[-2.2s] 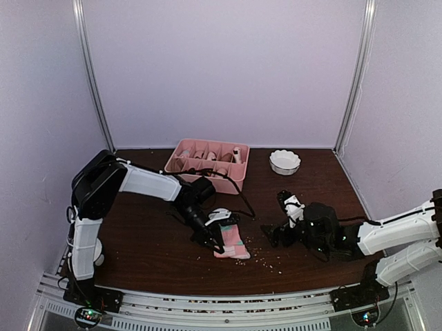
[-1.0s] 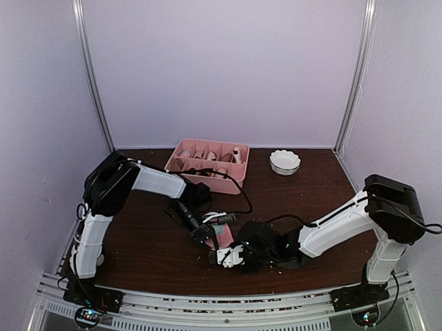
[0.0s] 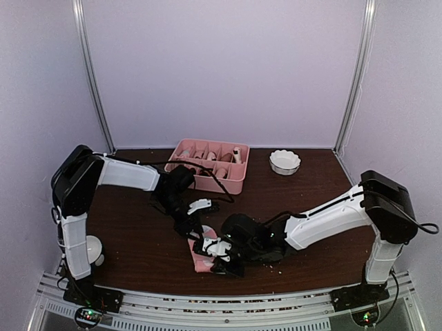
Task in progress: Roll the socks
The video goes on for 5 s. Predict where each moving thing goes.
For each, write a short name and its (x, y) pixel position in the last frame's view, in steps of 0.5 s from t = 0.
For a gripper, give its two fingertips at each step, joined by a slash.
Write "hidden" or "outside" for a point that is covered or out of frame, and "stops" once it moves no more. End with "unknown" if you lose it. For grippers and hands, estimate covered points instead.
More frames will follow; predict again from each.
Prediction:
pink, mint and white socks: (204, 252) (201, 256) (198, 257) (198, 257) (198, 258) (198, 258) (201, 258) (215, 259) (221, 257) stops
robot's left gripper: (202, 233)/(203, 241) (216, 235)/(216, 242) (214, 223)/(212, 232) (193, 207)/(191, 218) (189, 248)/(184, 259) (196, 258)/(193, 265) (197, 263)/(195, 266) (211, 264)/(210, 265) (216, 254)/(215, 258) (210, 239)/(210, 242) (223, 238)/(223, 239)
robot's right gripper: (214, 272)/(214, 269) (203, 274)/(204, 272) (201, 275)/(202, 274) (202, 273)/(204, 273) (201, 272)/(202, 272) (201, 272)/(202, 272) (202, 270)/(203, 270) (215, 270)/(218, 271) (224, 270)/(226, 270) (222, 268)/(224, 267) (218, 265)/(221, 264)

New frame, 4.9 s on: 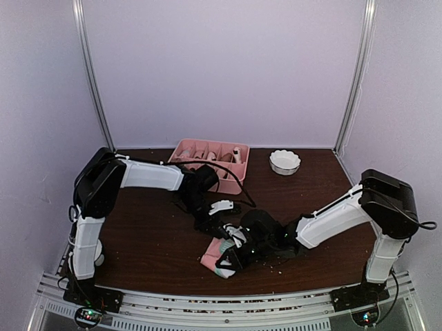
pink, mint and white socks: (220, 256) (215, 256) (213, 255) (213, 253) (214, 254) (214, 255) (219, 251) (223, 246) (223, 246) (223, 247) (218, 248)
robot's left gripper: (221, 237)/(221, 238) (223, 238)/(223, 239) (214, 207)/(215, 227) (201, 195)/(201, 215) (209, 251)/(201, 271) (208, 258)/(207, 263) (211, 256)/(211, 257) (216, 251)/(216, 253) stops
robot's right gripper: (219, 265)/(221, 264) (213, 269)/(216, 267) (215, 269)/(217, 268) (215, 268)/(217, 268) (215, 268)/(217, 268) (216, 267)/(218, 267) (218, 261)/(224, 262) (228, 250)/(232, 251) (229, 236)/(235, 239) (230, 233)/(232, 234) (218, 220)/(219, 220)

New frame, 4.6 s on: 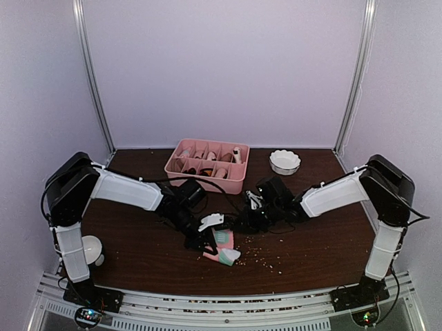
pink, mint and white socks: (222, 247) (217, 249) (217, 252) (224, 247) (233, 242) (239, 237) (237, 238) (234, 239) (229, 237) (224, 236) (221, 235)
robot's left gripper: (215, 252)/(215, 254) (210, 255)/(210, 256) (211, 256)/(211, 258) (221, 250)/(221, 252) (231, 246)/(231, 248) (230, 246)/(230, 248) (228, 247)/(227, 248) (226, 249)/(226, 250) (222, 247)/(221, 250) (205, 234)/(205, 255) (191, 199)/(200, 219)
robot's right gripper: (231, 228)/(233, 228) (216, 222)/(216, 222) (223, 231)/(224, 231) (245, 229)/(245, 229) (259, 224)/(273, 224) (275, 213)/(296, 211) (238, 272)/(246, 240) (236, 261)/(236, 248) (230, 256)/(230, 253) (222, 253)/(223, 251) (223, 251)/(223, 250)

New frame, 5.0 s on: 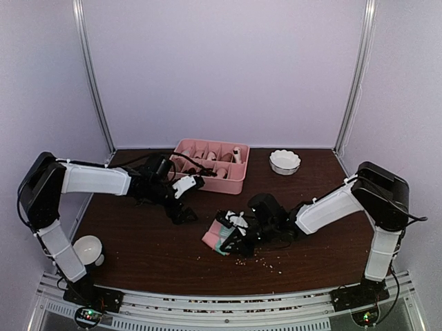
pink, mint and white socks: (221, 235) (224, 233) (227, 233) (230, 233) (231, 234) (229, 241) (227, 244) (228, 244) (228, 245) (226, 248) (225, 250)
robot's left gripper: (189, 199)/(198, 219) (201, 218)/(199, 245) (218, 234)/(213, 248) (223, 233)/(219, 246) (223, 240)/(222, 243) (221, 249)/(220, 252) (218, 251)/(217, 253) (220, 250)/(220, 252) (221, 253)/(221, 254) (220, 255)/(220, 256) (218, 256)/(218, 257)
robot's right gripper: (223, 251)/(224, 250) (228, 248)/(229, 248) (231, 245)/(231, 245) (231, 244)/(231, 244) (232, 241)/(235, 242) (241, 235)/(246, 236) (231, 228)/(231, 228) (245, 236)/(261, 231) (262, 236)/(281, 227) (228, 258)/(243, 240) (237, 255)/(252, 239)

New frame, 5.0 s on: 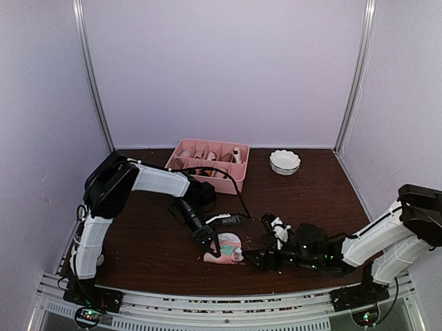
pink, mint and white socks: (225, 250) (225, 250) (225, 250) (224, 250) (223, 248) (224, 247) (226, 246) (226, 245) (230, 243) stops
robot's left gripper: (218, 256)/(218, 257) (219, 256)/(218, 257) (219, 256)/(218, 257) (215, 249)/(211, 261) (200, 189)/(207, 214) (189, 187)/(194, 215) (218, 232)/(211, 254) (224, 244)/(218, 258) (227, 247)/(226, 249) stops
robot's right gripper: (242, 253)/(258, 239) (226, 250)/(242, 235) (222, 257)/(233, 244) (226, 252)/(228, 251) (229, 251)/(231, 250) (232, 249)/(234, 248) (232, 250)/(234, 250) (233, 250)/(234, 250) (229, 246)/(242, 245) (259, 240)/(280, 236) (274, 241)/(294, 230)

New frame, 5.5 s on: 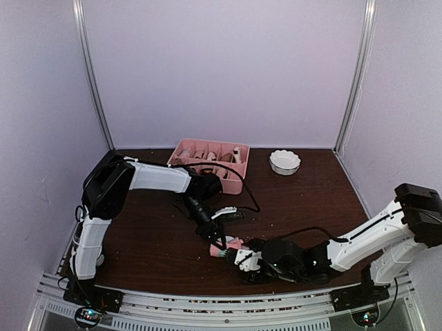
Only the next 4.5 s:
pink, mint and white socks: (229, 247) (227, 248) (218, 248) (212, 249) (210, 252) (211, 247) (210, 227) (205, 196) (199, 194) (198, 190)
robot's left gripper: (224, 250)/(223, 251) (222, 250)/(221, 252) (201, 224)/(199, 237) (197, 220)/(192, 240) (208, 238)/(200, 257) (205, 247)/(202, 254) (202, 210)/(200, 215) (200, 196)/(197, 198) (197, 196)/(193, 197) (195, 192)/(191, 193)
robot's right gripper: (236, 268)/(243, 245) (229, 254)/(230, 245) (221, 253)/(222, 250) (215, 251)/(217, 249) (212, 255)/(213, 254) (212, 254)/(213, 254) (220, 225)/(227, 220) (217, 201)/(233, 190) (203, 177)/(225, 162) (200, 185)/(217, 176)

